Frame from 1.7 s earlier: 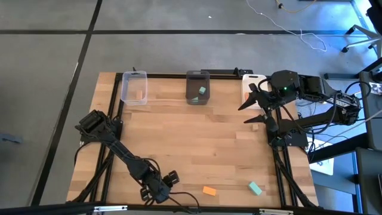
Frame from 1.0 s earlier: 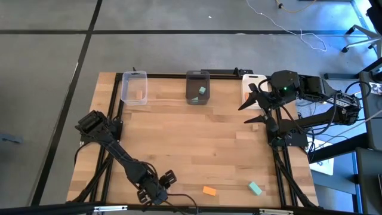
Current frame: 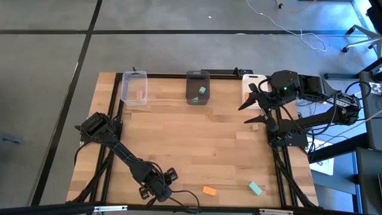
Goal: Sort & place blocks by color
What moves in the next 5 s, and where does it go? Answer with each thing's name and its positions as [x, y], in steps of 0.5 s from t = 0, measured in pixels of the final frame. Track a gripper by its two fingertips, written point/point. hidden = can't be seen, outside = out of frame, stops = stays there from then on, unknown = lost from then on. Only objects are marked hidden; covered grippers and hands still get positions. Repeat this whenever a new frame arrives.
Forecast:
robot's left gripper: [168, 186]/[162, 190] [169, 185]/[164, 190] [170, 184]/[167, 189] [183, 156]/[184, 161] [164, 109]/[168, 111] [145, 85]/[150, 87] [138, 81]/[143, 82] [138, 87]/[142, 88] [141, 87]/[145, 87] [140, 87]/[146, 88] [148, 80]/[154, 84]

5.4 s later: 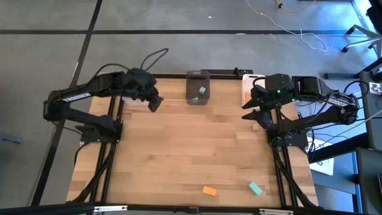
robot's left gripper: [159, 93]/[164, 99] [163, 112]/[164, 120] [162, 122]/[161, 131] [162, 122]/[161, 131] [162, 122]/[161, 131] [162, 123]/[161, 131] [162, 123]/[161, 131] [162, 123]/[161, 131] [162, 122]/[162, 130] [168, 113]/[172, 117] [186, 110]/[191, 113]
robot's right gripper: [242, 118]/[242, 109] [241, 115]/[249, 109] [249, 127]/[259, 125] [249, 125]/[259, 125] [247, 127]/[257, 128] [243, 128]/[252, 128] [243, 128]/[247, 127] [233, 128]/[237, 128] [213, 121]/[216, 119] [198, 110]/[200, 104] [195, 111]/[197, 106]

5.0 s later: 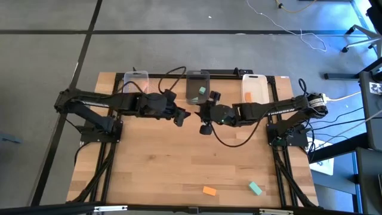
robot's left gripper: [186, 110]/[191, 113] [196, 110]/[201, 114] [196, 107]/[201, 111] [195, 109]/[200, 112] [195, 110]/[198, 112] [193, 111]/[196, 113] [184, 105]/[187, 107] [154, 88]/[158, 89] [133, 83]/[138, 83] [132, 84]/[137, 85] [135, 89]/[139, 90]
robot's right gripper: [195, 111]/[197, 106] [196, 113]/[197, 108] [194, 115]/[195, 109] [194, 115]/[195, 109] [193, 115]/[195, 109] [193, 117]/[195, 108] [198, 116]/[200, 107] [208, 116]/[210, 107] stops

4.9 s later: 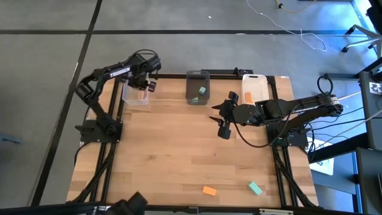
robot's left gripper: [134, 88]/[139, 90] [134, 91]/[138, 92] [132, 88]/[137, 91] [140, 86]/[145, 90] [160, 104]/[164, 110] [170, 135]/[170, 143] [161, 156]/[159, 164] stops
robot's right gripper: [210, 117]/[212, 108] [210, 117]/[212, 108] [210, 117]/[212, 108] [212, 122]/[214, 113] [223, 138]/[223, 130] [230, 154]/[228, 145] [221, 176]/[218, 168] [214, 193]/[212, 185] [212, 192]/[211, 183] [211, 192]/[210, 184] [208, 195]/[208, 187]

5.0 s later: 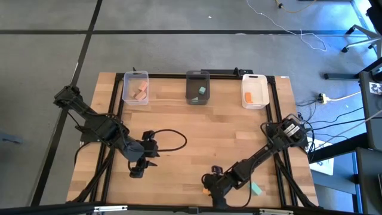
robot's left gripper: [159, 158]/[157, 166] [159, 157]/[157, 165] [159, 157]/[157, 165] [159, 157]/[157, 165] [159, 155]/[157, 163] [158, 154]/[156, 162] [162, 144]/[161, 152] [175, 129]/[175, 136] [184, 117]/[184, 124] stops
robot's right gripper: [208, 195]/[208, 187] [208, 194]/[208, 186] [206, 191]/[207, 183] [207, 187]/[207, 185] [207, 170]/[207, 168] [217, 145]/[218, 143] [229, 123]/[231, 121] [255, 102]/[258, 101] [252, 95]/[254, 94] [252, 96]/[254, 95] [248, 98]/[252, 96]

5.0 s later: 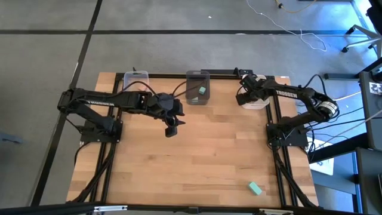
robot's left gripper: [185, 116]/[185, 123] [185, 117]/[185, 124] [184, 125]/[184, 132] [183, 131]/[182, 139] [183, 134]/[181, 142] [182, 136]/[181, 143] [182, 138]/[180, 145] stops
robot's right gripper: [248, 98]/[252, 96] [247, 87]/[253, 85] [247, 109]/[249, 105] [252, 142]/[251, 136] [264, 172]/[265, 166] [257, 187]/[259, 182] [252, 186]/[256, 182] [255, 188]/[259, 184] [252, 188]/[256, 184] stops

